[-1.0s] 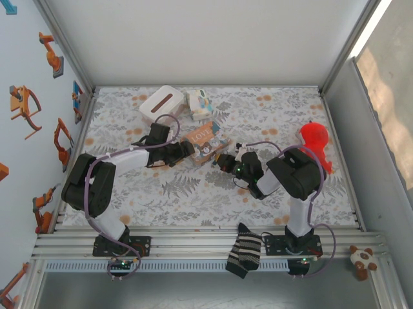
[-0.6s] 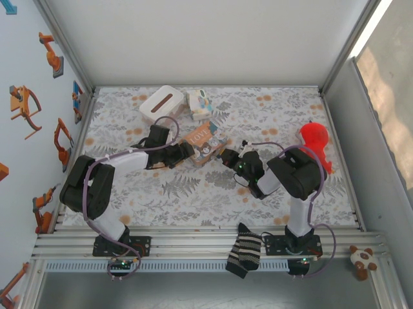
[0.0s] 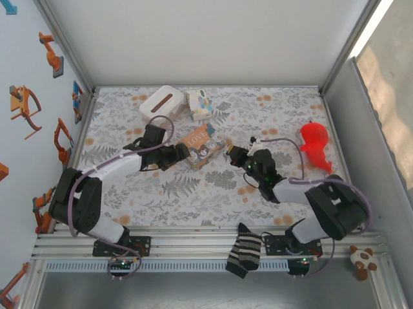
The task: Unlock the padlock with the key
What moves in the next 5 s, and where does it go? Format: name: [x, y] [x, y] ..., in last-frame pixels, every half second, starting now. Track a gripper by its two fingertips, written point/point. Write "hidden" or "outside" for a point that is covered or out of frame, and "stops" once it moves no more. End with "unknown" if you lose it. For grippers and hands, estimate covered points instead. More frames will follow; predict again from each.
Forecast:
small blue padlock: [228, 153] hidden hidden hidden [222, 196] stops
robot's left gripper: [176, 162]/[188, 156] [154, 149]/[171, 144] [138, 155]/[157, 149] [135, 157]/[154, 149] [126, 157]/[147, 149] [112, 157]/[135, 147] [94, 160]/[119, 152] [96, 158]/[119, 151] [106, 153]/[128, 149] [112, 148]/[133, 145] [113, 145]/[135, 143]
robot's right gripper: [231, 147]/[231, 147] [238, 151]/[238, 151] [226, 186]/[226, 186] [218, 190]/[220, 190] [223, 179]/[230, 177] [261, 148]/[282, 148] [288, 153]/[314, 158] [287, 155]/[310, 160] [280, 147]/[301, 150] [280, 142]/[302, 145] [280, 142]/[302, 145]

